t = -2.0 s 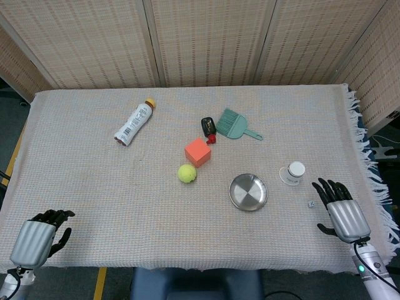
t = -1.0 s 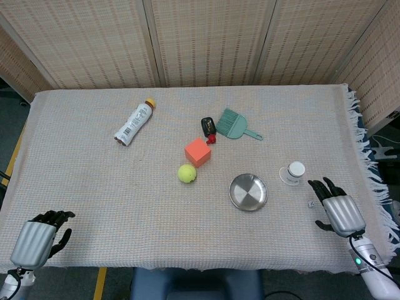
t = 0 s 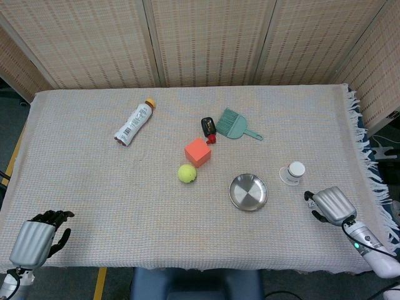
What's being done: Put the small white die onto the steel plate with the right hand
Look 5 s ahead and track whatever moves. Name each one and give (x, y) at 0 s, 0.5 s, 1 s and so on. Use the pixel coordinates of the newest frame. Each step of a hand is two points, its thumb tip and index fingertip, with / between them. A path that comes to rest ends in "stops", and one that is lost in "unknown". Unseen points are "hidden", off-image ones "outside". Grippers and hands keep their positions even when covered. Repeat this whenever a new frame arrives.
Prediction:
small white die: (311, 204) (311, 204) (311, 204) (311, 204) (311, 205) (304, 204) (276, 196) (260, 191) (247, 189) stops
right robot hand: (312, 211)/(306, 199) (317, 211)/(311, 197) (316, 210)/(311, 199) (314, 210)/(310, 200) (313, 208)/(310, 201) (306, 207)/(304, 200) (279, 199)/(276, 192) (273, 192)/(268, 180) (284, 183)/(275, 159) (290, 184)/(283, 161) (291, 179)/(287, 167)

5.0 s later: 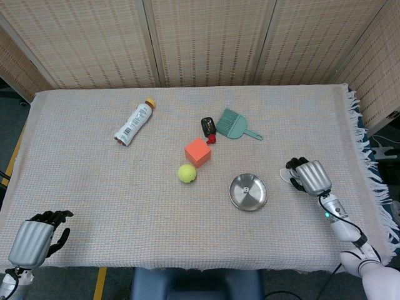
small white die: (246, 189) (246, 189) hidden hidden hidden hidden hidden hidden hidden hidden (239, 199)
white paper cup: (292, 173) (268, 177) (254, 187) (252, 188) (250, 184) (249, 188) (255, 185) (251, 189) (253, 187) (255, 186) (246, 193)
round steel plate: (248, 192) (248, 192) (248, 192) (248, 192) (248, 191) (247, 194) (252, 191) (251, 193) (250, 194) (251, 193) (245, 202)
right robot hand: (291, 179)/(287, 167) (270, 181)/(265, 170) (257, 192)/(251, 180) (253, 193)/(247, 182) (249, 190)/(242, 179) (246, 193)/(240, 183) (252, 189)/(246, 179) (247, 193)/(242, 184) (250, 192)/(244, 184) (251, 191)/(245, 183) (244, 197)/(238, 188)

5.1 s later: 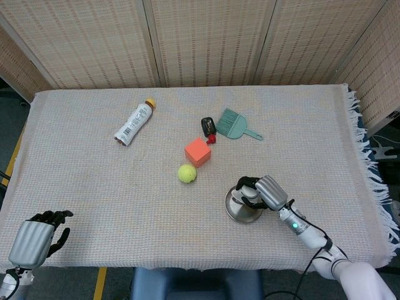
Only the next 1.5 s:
white paper cup: (245, 194) (264, 185) (282, 181) (287, 181)
right robot hand: (242, 198)/(237, 189) (259, 191)/(255, 181) (277, 187)/(273, 177) (285, 190)/(279, 170)

